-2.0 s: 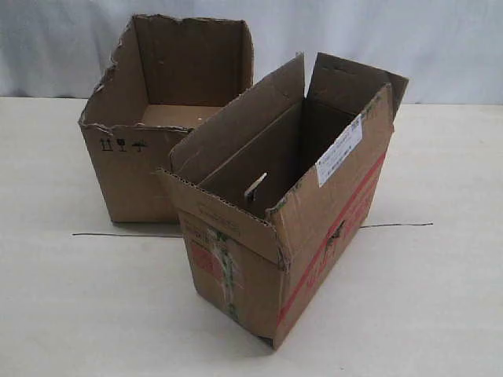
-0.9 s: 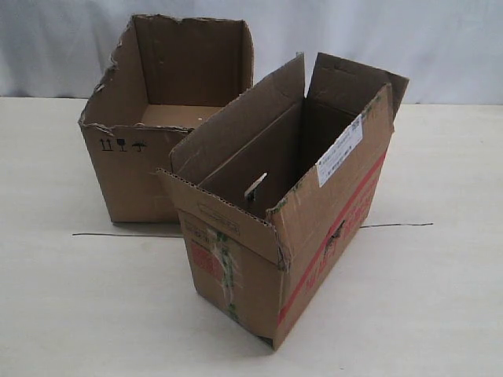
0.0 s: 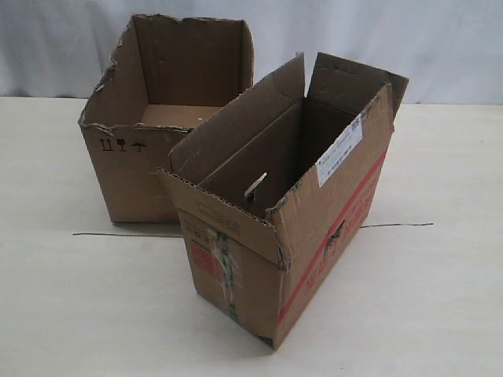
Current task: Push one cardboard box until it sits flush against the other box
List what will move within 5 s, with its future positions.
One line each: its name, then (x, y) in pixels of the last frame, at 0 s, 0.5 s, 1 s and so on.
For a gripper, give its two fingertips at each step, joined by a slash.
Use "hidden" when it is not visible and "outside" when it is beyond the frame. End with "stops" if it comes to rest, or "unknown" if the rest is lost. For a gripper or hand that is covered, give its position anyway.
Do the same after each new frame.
narrow cardboard box with green tape: (283, 200) (283, 200) (283, 200) (283, 200) (283, 200) (290, 192) (301, 179) (321, 172) (325, 171) stops
robot's right gripper: outside (442, 198)/(445, 197) (341, 304)/(344, 302) (254, 345)/(258, 341) (226, 322)/(230, 319) (270, 285)/(275, 283) (340, 251)/(344, 250) (382, 226)/(387, 225) (357, 221)/(362, 219) (326, 201)/(329, 196) (318, 195)/(321, 191)

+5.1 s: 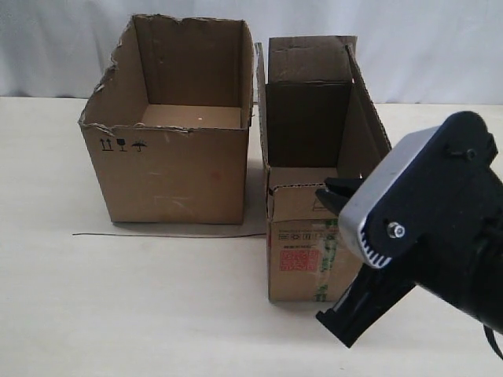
narrow cardboard box with green tape: (326, 171) (326, 171) (326, 171) (326, 171) (326, 171) (326, 171) (330, 157) (336, 139) (327, 124) (323, 120) (321, 117)
robot's right gripper: (318, 195)/(321, 191) (269, 236)/(273, 231) (231, 375)/(234, 367) outside (324, 335)/(326, 329) (303, 287)/(305, 283) (296, 249)/(298, 245) (305, 195)/(308, 192) (302, 167)/(304, 164) (299, 155)/(302, 152) (307, 115)/(311, 112)

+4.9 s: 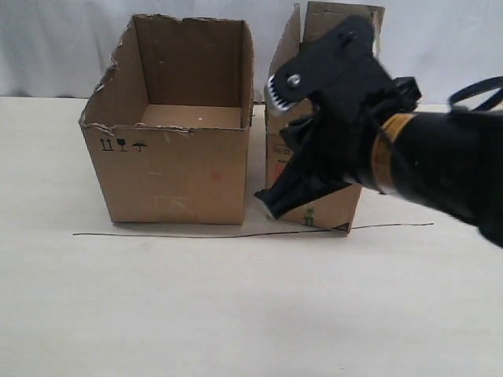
narrow cardboard box with green tape: (321, 117) (321, 117) (321, 117) (321, 117) (321, 117) (321, 117) (321, 117) (320, 116) (318, 115) (308, 115) (299, 115)
robot's right gripper: (288, 132)/(292, 129) outside outside outside outside (446, 90)/(448, 92) (370, 123)/(372, 125) (347, 115)/(348, 117) (358, 120)/(359, 122) (355, 133)/(356, 135) (332, 132)/(333, 134)

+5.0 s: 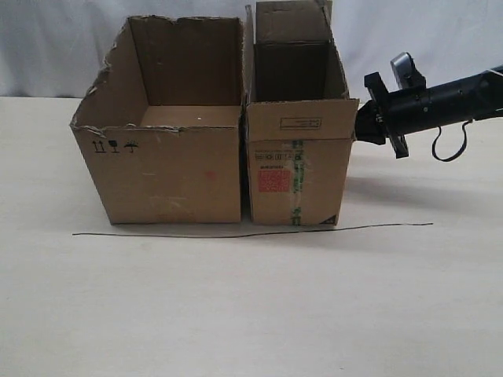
robot's right gripper: (332, 132)/(333, 134) (415, 89)/(417, 91) (501, 56)/outside (465, 89)/(468, 90) outside outside outside outside outside stops

